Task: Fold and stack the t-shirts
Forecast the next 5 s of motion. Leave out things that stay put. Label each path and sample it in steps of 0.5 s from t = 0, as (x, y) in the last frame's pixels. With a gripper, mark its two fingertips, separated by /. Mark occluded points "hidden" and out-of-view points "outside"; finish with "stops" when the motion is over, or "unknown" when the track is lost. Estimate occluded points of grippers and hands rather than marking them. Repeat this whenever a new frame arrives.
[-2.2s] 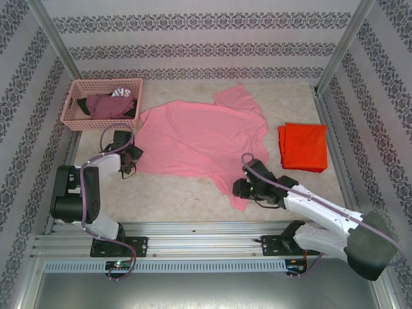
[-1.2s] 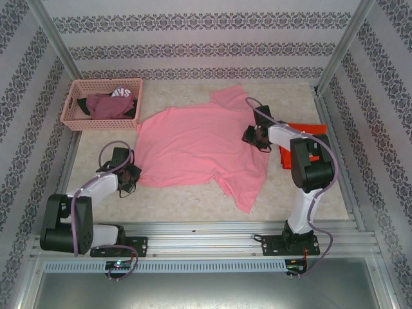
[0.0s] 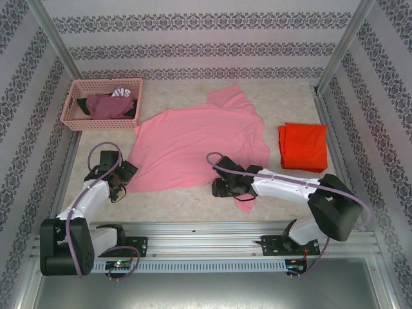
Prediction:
robot's left gripper: (120, 186)/(133, 168) (121, 185)/(134, 167) (120, 190)/(134, 172) (121, 193)/(135, 175) (120, 194)/(133, 175) (118, 193)/(131, 175) (118, 194)/(131, 175) (118, 195)/(131, 177) (122, 194)/(127, 186) (129, 183)/(135, 176) (125, 187)/(132, 179)
robot's right gripper: (214, 189)/(222, 189) (209, 203)/(217, 201) (206, 202)/(216, 199) (240, 162)/(249, 165) (237, 140)/(247, 143) (227, 164)/(236, 163) (225, 190)/(233, 190) (220, 197)/(227, 197) (227, 186)/(236, 186) stops

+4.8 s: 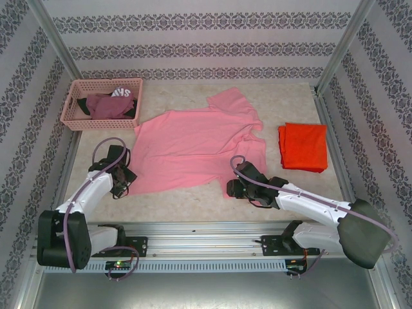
pink t-shirt: (202, 147) (202, 147) (203, 147) (203, 147) (203, 147) (203, 147) (204, 147) (208, 147) (211, 144) (211, 140) (212, 139)
robot's left gripper: (124, 186)/(132, 176) (128, 191)/(134, 184) (132, 185)/(132, 185) (132, 185)/(132, 185) (132, 185)/(132, 185) (132, 184)/(132, 184) (133, 182)/(133, 182) (134, 181)/(134, 181) (136, 172)/(136, 172) (138, 157)/(138, 157) (140, 152)/(140, 152)
robot's right gripper: (228, 187)/(237, 187) (227, 187)/(236, 188) (239, 182)/(248, 183) (259, 184)/(266, 188) (255, 185)/(262, 189) (251, 181)/(257, 185) (254, 185)/(254, 185) (267, 182)/(267, 182) (273, 178)/(273, 178) (266, 150)/(266, 150) (263, 139)/(263, 139)

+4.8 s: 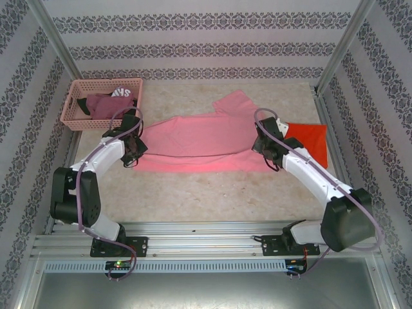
robot's left gripper: (140, 152)/(140, 152) (140, 153)/(140, 153) (140, 150)/(140, 150) (138, 148)/(138, 148) (139, 147)/(139, 147) (131, 150)/(145, 138) (145, 163)/(157, 151) stops
robot's right gripper: (264, 143)/(264, 143) (261, 134)/(261, 134) (261, 132)/(261, 132) (264, 127)/(264, 127) (263, 130)/(263, 130) (256, 121)/(270, 126) (239, 150)/(251, 153) (238, 153)/(242, 154) (239, 149)/(242, 150) (241, 156)/(243, 157) (240, 141)/(240, 141)

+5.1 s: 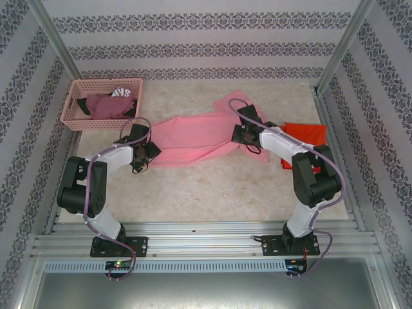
pink t-shirt: (209, 133) (208, 132) (210, 136) (210, 136) (206, 149) (204, 150) stops
robot's left gripper: (146, 162)/(158, 150) (146, 162)/(158, 151) (145, 158)/(157, 147) (146, 158)/(158, 147) (134, 183)/(146, 171) (135, 168)/(147, 157) (130, 179)/(141, 167) (134, 174)/(139, 169) (134, 169)/(138, 165) (136, 167)/(136, 167) (134, 162)/(134, 162)
robot's right gripper: (239, 134)/(239, 134) (240, 138)/(240, 138) (245, 141)/(255, 144) (250, 155)/(260, 159) (256, 175)/(265, 180) (238, 149)/(248, 153) (233, 158)/(242, 161) stops

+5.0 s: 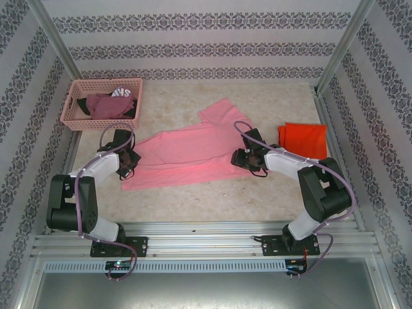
pink t-shirt: (202, 151) (202, 151) (202, 151) (202, 151) (202, 151) (202, 151) (205, 154) (209, 159) (213, 163) stops
robot's left gripper: (134, 162)/(134, 162) (128, 165)/(136, 154) (135, 179)/(143, 166) (135, 173)/(142, 161) (134, 166)/(140, 154) (133, 159)/(140, 148) (130, 160)/(137, 148) (143, 174)/(152, 163) (139, 162)/(149, 150) (150, 146)/(158, 138) (159, 147)/(159, 147)
robot's right gripper: (234, 159)/(244, 162) (232, 157)/(242, 159) (225, 158)/(235, 160) (226, 157)/(236, 159) (226, 157)/(236, 159) (227, 157)/(236, 159) (226, 154)/(236, 156) (238, 172)/(248, 174) (243, 173)/(253, 176) (235, 155)/(245, 157) (214, 135)/(225, 135)

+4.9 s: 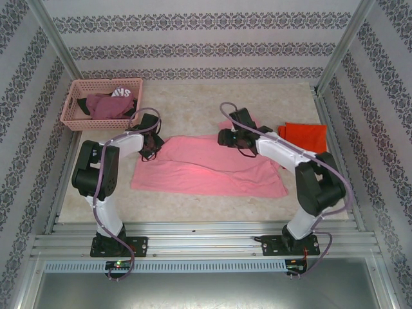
robot's left gripper: (158, 147)/(159, 147) (153, 157)/(158, 152) (140, 157)/(149, 146) (133, 159)/(143, 147) (150, 151)/(158, 143) (158, 153)/(165, 147) (160, 155)/(164, 152) (161, 135)/(161, 135) (154, 154)/(154, 154) (151, 173)/(157, 166) (146, 152)/(155, 142)
robot's right gripper: (219, 137)/(229, 138) (177, 131)/(186, 128) (173, 141)/(181, 138) (177, 151)/(178, 150) (177, 154)/(179, 153) (177, 155)/(179, 153) (177, 155)/(180, 153) (178, 149)/(182, 147) (182, 138)/(187, 136) (175, 141)/(181, 139) (175, 142)/(181, 140)

